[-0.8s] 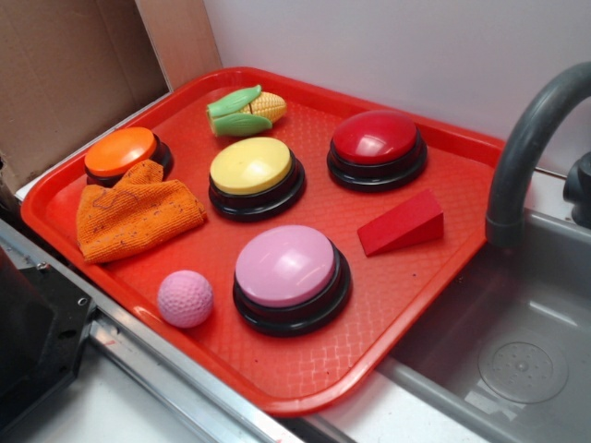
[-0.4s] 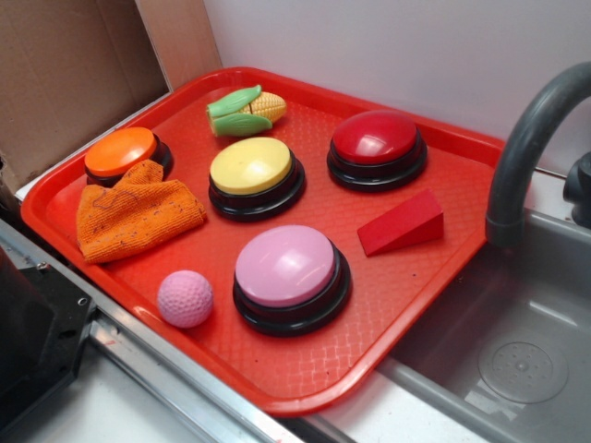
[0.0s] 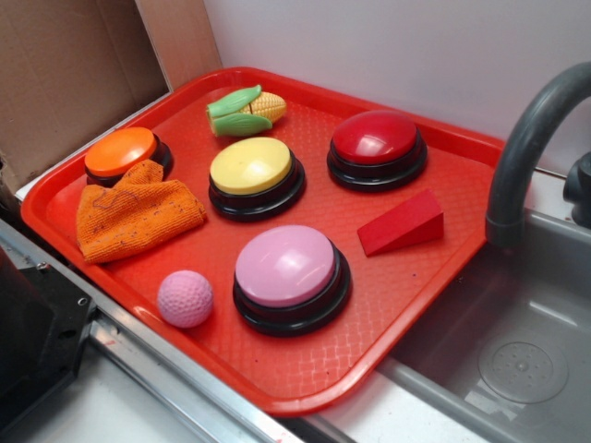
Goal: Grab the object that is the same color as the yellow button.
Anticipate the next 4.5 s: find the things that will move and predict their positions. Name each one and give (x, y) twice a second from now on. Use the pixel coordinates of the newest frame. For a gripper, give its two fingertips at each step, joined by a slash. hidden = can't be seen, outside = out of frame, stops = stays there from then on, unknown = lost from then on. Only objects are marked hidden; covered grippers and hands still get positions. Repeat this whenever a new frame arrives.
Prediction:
toy corn cob with green husk: (246, 111) (246, 111) (246, 111) (246, 111) (246, 111) (246, 111) (245, 110) (247, 106) (233, 77) hidden
robot's right gripper: outside outside outside outside (203, 51)/(233, 68) (216, 76)/(244, 96) (221, 103)/(249, 126) (222, 117)/(249, 139) (220, 111)/(247, 126) (154, 14)/(198, 15)

